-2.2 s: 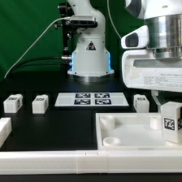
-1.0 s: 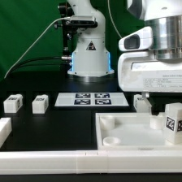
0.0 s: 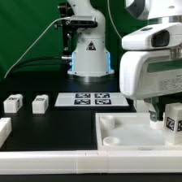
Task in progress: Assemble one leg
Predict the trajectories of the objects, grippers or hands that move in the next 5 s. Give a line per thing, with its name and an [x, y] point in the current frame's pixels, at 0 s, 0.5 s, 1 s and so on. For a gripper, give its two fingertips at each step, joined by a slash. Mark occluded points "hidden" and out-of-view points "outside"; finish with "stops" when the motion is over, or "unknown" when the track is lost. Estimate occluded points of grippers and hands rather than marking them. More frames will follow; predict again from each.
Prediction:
robot gripper: [157, 121]/[180, 113] [160, 120]/[180, 113] [163, 119]/[180, 115] [163, 116]/[180, 117] [166, 114]/[180, 119] [168, 112]/[180, 121] [162, 112]/[180, 121] [157, 115]/[180, 118] [156, 117]/[180, 115] [159, 120]/[180, 113] [164, 119]/[180, 114]

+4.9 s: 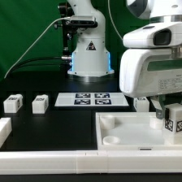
white table leg with tags: [175, 125] [174, 125] [174, 124] [174, 124] [174, 123] [174, 123] [174, 123] [174, 123] [174, 123] [171, 124] [167, 123]
white square tabletop: [141, 133] [140, 133] [141, 133] [141, 133] [141, 132] [140, 132] [140, 132] [140, 132] [140, 132] [138, 132] [134, 131]
robot gripper: [164, 119]/[180, 114] [163, 118]/[180, 115] [163, 116]/[180, 117] [165, 114]/[180, 118] [170, 112]/[180, 119] [162, 112]/[180, 121] [158, 114]/[180, 118] [156, 117]/[180, 114] [156, 119]/[180, 113] [163, 118]/[180, 114] [156, 116]/[178, 116]

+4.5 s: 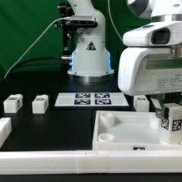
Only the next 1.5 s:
white table leg with tags: [171, 124] [167, 123] [163, 123] [155, 122]
white square tabletop: [138, 132] [134, 131] [131, 130] [126, 128]
robot gripper: [163, 118]/[180, 114] [156, 116]/[178, 116] [150, 114]/[175, 118] [144, 112]/[164, 119]

